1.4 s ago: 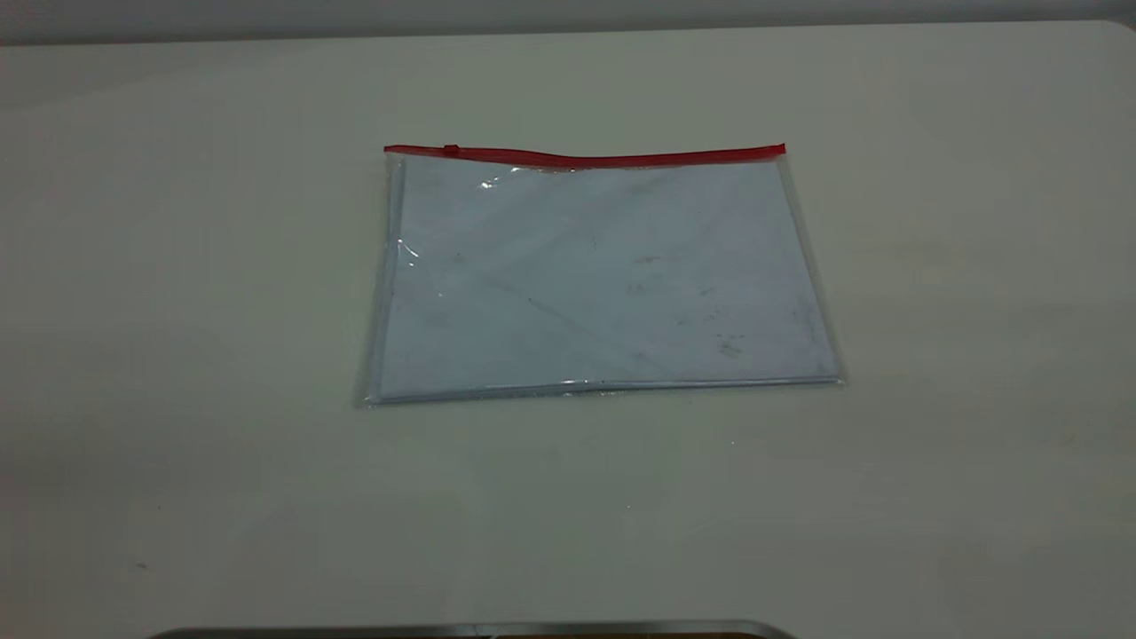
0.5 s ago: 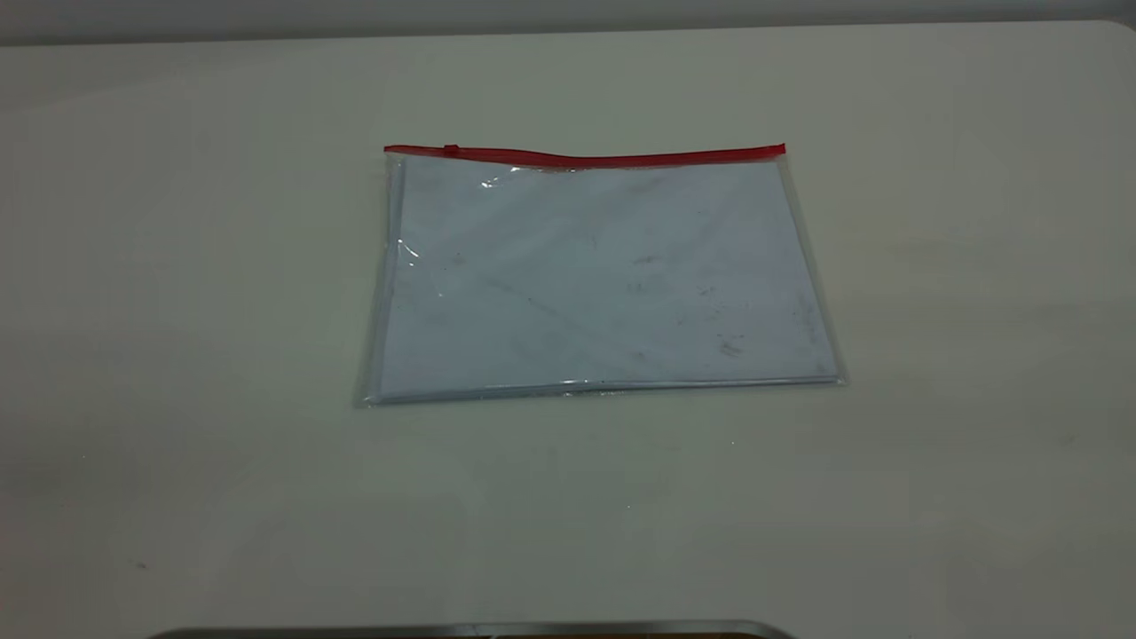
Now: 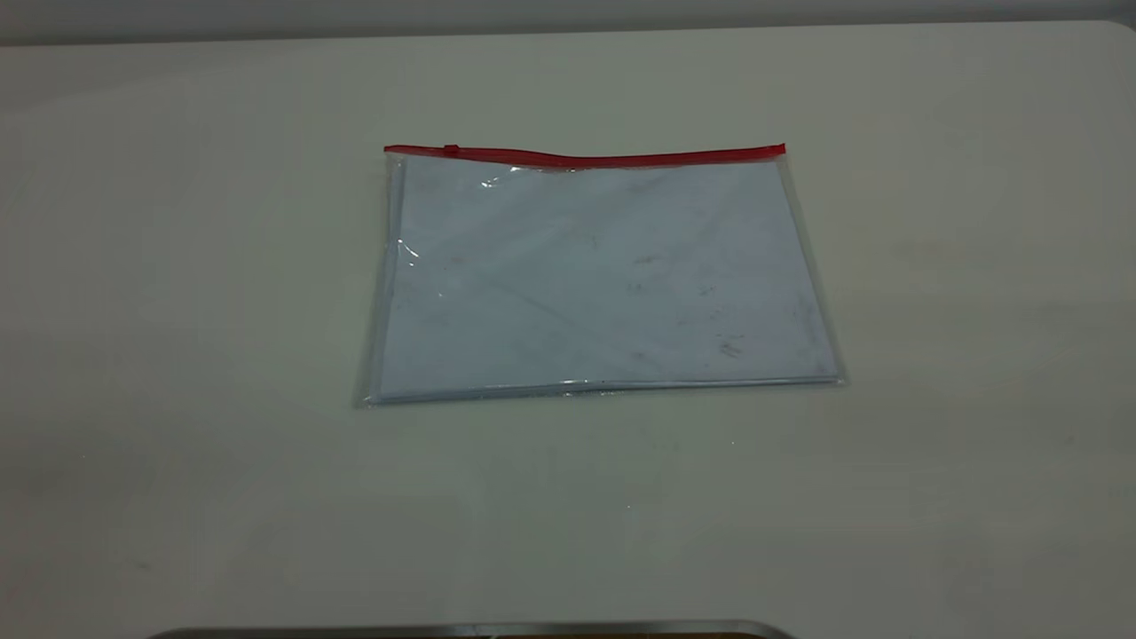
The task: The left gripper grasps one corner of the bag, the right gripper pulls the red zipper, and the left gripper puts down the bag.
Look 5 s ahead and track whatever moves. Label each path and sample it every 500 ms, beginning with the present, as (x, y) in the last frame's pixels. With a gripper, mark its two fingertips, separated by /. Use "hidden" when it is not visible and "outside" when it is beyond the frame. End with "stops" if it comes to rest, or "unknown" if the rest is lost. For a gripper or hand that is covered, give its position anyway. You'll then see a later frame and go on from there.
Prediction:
clear plastic bag with red zipper: (598, 273) (598, 273) (598, 273) (598, 273) (598, 273) (598, 273) (600, 273) (614, 268) (636, 260) (639, 288) (653, 315)
robot's left gripper: outside outside outside outside (229, 114)/(287, 96) (325, 164)/(374, 150) (396, 211)/(443, 200) (456, 175)/(460, 175) (506, 127)/(505, 130) (523, 132)/(522, 137) (559, 146)/(558, 151)
robot's right gripper: outside outside outside outside (1127, 40)/outside (984, 73)/(1053, 85) (967, 41)/(1039, 56) (970, 40)/(1041, 48) (867, 35)/(920, 17) (627, 117)/(661, 87) (600, 137)/(632, 105)

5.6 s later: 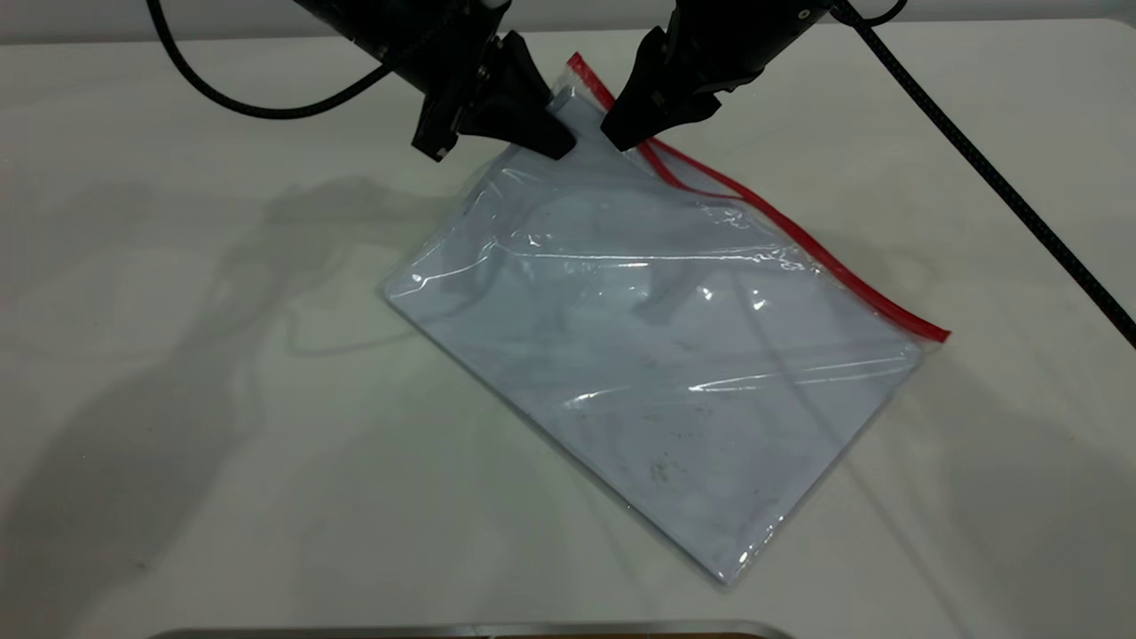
clear plastic bag with red zipper: (662, 325) (667, 325) (669, 326) (659, 298) (627, 266) (628, 269) (614, 282) (589, 303) stops
robot's left gripper: (573, 146)/(572, 151) (582, 139)/(581, 144) (585, 134)/(584, 139) (579, 110)/(578, 114) (530, 77)/(530, 82) (509, 88)/(509, 92) (506, 93)/(505, 99) (467, 53)/(481, 80) outside outside outside
robot's right gripper: (607, 129)/(626, 110) (619, 118)/(622, 115) (635, 128)/(636, 126) (700, 148)/(702, 146) (775, 193)/(776, 191) (890, 247)/(892, 246) (910, 261)/(917, 259) (862, 212)/(907, 193) outside outside outside

